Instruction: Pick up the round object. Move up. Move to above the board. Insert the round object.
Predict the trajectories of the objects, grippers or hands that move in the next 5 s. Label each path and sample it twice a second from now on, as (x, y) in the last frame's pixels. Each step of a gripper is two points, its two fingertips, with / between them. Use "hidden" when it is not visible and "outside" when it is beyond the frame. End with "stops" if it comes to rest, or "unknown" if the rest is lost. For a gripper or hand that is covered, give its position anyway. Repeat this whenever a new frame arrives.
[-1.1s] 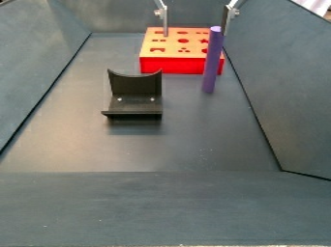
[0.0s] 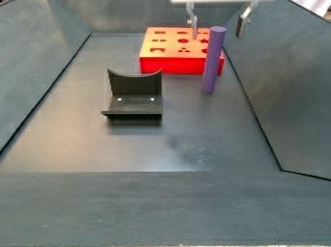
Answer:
purple cylinder: (213, 60) (213, 60) (211, 58) (209, 56) (209, 47) (217, 28) (222, 10) (216, 3) hidden hidden (186, 4)
gripper: (196, 38)/(234, 37) (196, 44)/(232, 43) (204, 43)/(220, 42) (203, 43)/(219, 43) (202, 32)/(219, 31) (209, 10)/(227, 9) outside outside outside outside outside

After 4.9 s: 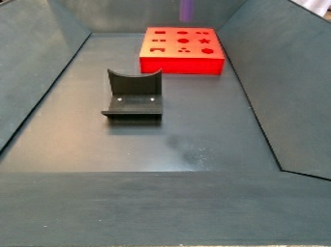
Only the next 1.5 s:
purple cylinder: (187, 3) (185, 11) (185, 16) (185, 18)
gripper: outside outside outside (178, 9)/(191, 9)

